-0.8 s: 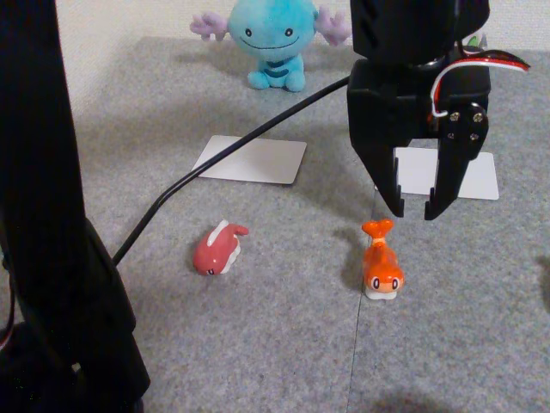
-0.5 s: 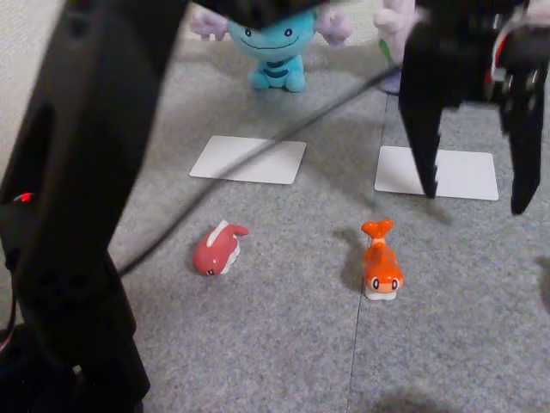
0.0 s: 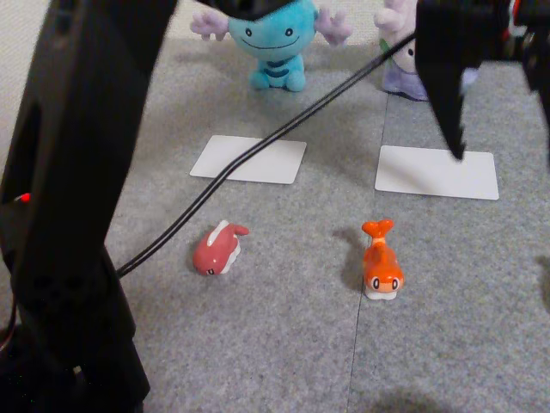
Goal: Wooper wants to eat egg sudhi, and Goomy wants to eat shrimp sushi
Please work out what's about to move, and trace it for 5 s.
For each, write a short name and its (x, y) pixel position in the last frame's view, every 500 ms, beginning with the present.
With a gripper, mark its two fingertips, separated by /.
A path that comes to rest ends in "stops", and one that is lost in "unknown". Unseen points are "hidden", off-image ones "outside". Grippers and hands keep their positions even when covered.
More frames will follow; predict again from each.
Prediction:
yellow egg sushi fish figure: hidden hidden hidden hidden hidden (531, 266) (445, 166) (318, 123) (233, 136) (244, 145) (249, 148)
gripper: (459, 180)/(510, 186) (398, 192)/(455, 197) (519, 212)/outside (548, 277)/outside (528, 320)/outside (525, 320)/(536, 323) (432, 163)/(441, 163) (254, 157)/(261, 158) (232, 165)/(239, 165) (243, 175)/(291, 177) (284, 98)/(350, 96)

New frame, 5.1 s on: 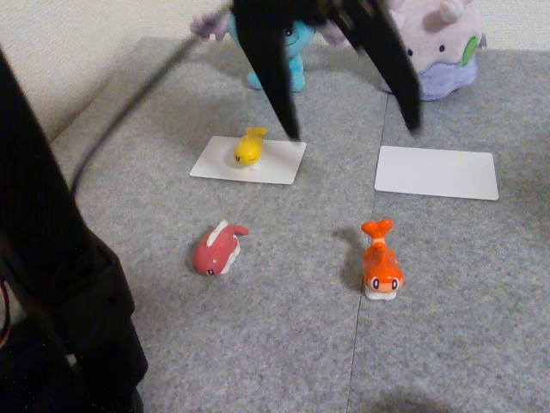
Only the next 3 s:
orange shrimp sushi fish figure: (382, 262) (382, 262) (390, 243) (401, 215) (401, 194) (400, 173) (400, 153)
gripper: (303, 144)/(376, 145) (352, 296)/(423, 311) (363, 292)/(390, 297) (395, 235)/(403, 237) (438, 149)/(446, 149) (423, 175)/(430, 175) (398, 175)/(415, 175)

